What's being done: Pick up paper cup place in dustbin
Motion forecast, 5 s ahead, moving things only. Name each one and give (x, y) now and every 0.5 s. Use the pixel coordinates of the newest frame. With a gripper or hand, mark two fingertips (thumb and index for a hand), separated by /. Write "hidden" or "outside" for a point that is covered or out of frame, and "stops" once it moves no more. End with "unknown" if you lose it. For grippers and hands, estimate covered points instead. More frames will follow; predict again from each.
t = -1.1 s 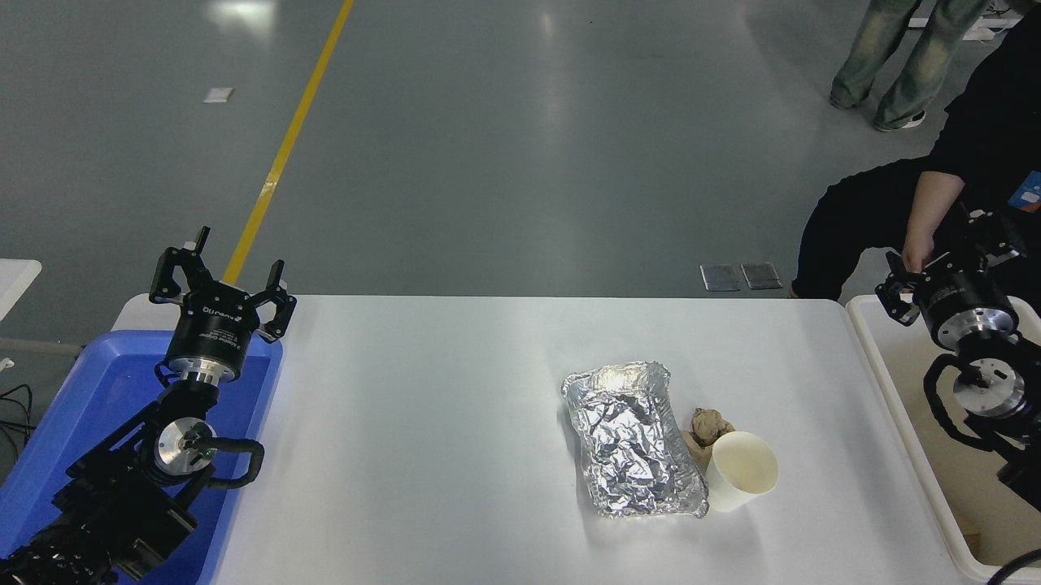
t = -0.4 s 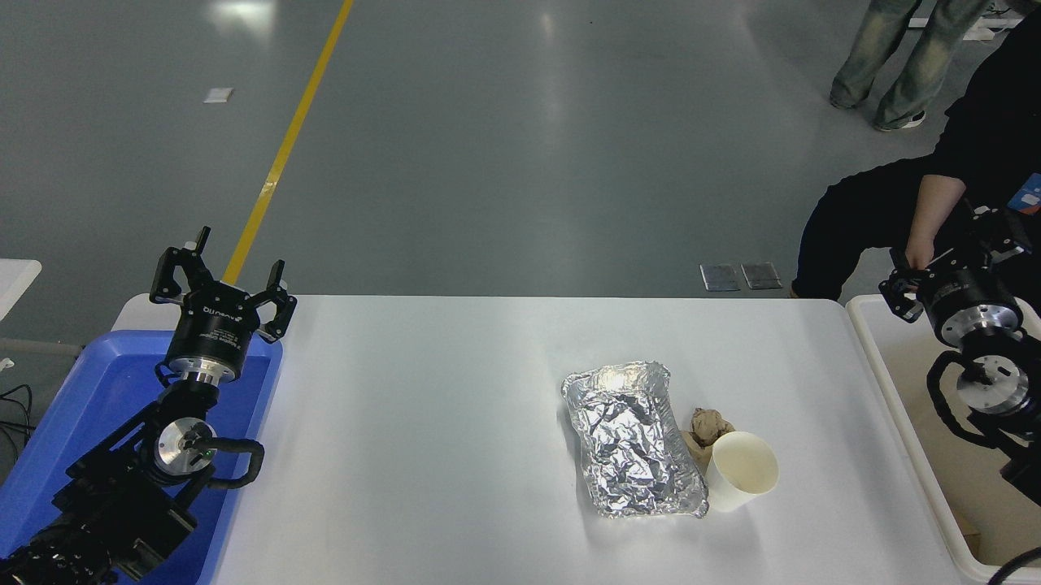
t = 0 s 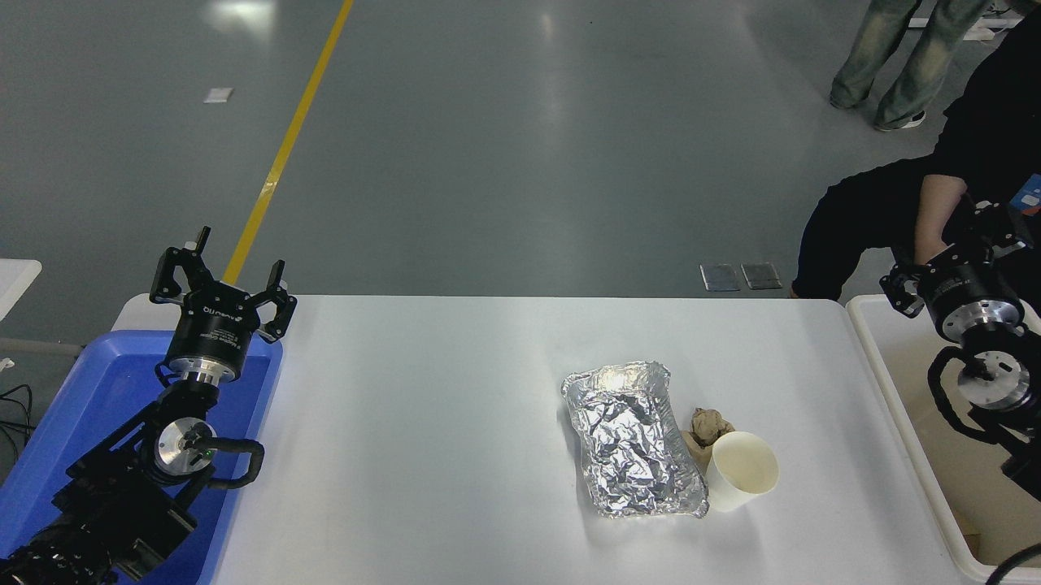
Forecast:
white paper cup: (742, 471) (742, 471) (742, 471) (742, 471) (742, 471) (742, 471) (742, 471) (742, 471) (742, 471) (745, 469) (765, 456)
left hand: (934, 268)/(922, 278) (916, 271)/(905, 283) (921, 282)/(908, 289) (906, 280)/(897, 291) (916, 283)/(906, 291) outside outside outside (906, 275)/(894, 286) (901, 283)/(893, 292) (918, 284)/(906, 291)
right hand: outside outside (934, 278)/(927, 288) (919, 262)/(908, 278) (932, 280)/(924, 288) outside outside outside outside (911, 260)/(903, 278) outside
robot's right gripper: (960, 198)/(895, 244) (994, 159)/(927, 212) (929, 113)/(909, 180) (838, 135)/(869, 190) (799, 221)/(867, 261) (776, 271)/(854, 308) (764, 317)/(843, 350) (760, 381)/(837, 407) (760, 442)/(832, 460) (772, 475)/(799, 480) (790, 472)/(790, 472)

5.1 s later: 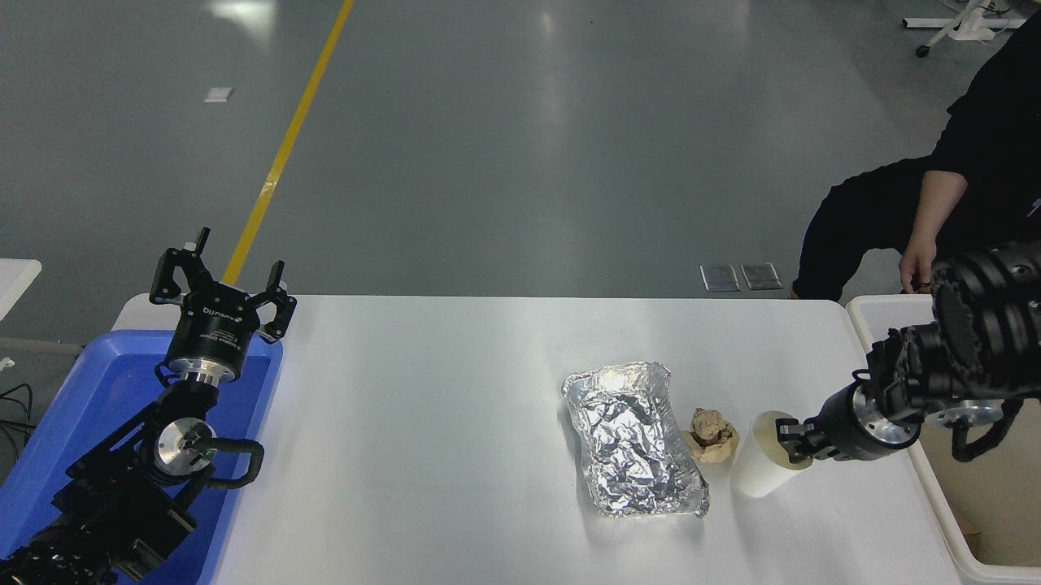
white paper cup: (769, 453) (814, 336) (837, 245) (849, 187) (936, 148) (1038, 182) hidden (1008, 435) (976, 468) hidden hidden
left hand: (922, 284)/(909, 291) (917, 273)/(904, 283) (920, 284)/(907, 291) (921, 284)/(906, 289) (941, 281)/(926, 289) (916, 281)/(904, 289) (923, 279)/(910, 285) (914, 273)/(899, 278) (906, 278)/(888, 282) (944, 280)/(929, 289) (931, 276)/(919, 284)
robot's right gripper: (794, 464)/(794, 464) (841, 351)/(841, 351) (870, 227)/(870, 227) (884, 187)/(884, 187) (969, 154)/(969, 154) outside outside (1030, 457)/(1030, 457) (1024, 425)/outside (954, 274)/(997, 327) (770, 197)/(824, 233)

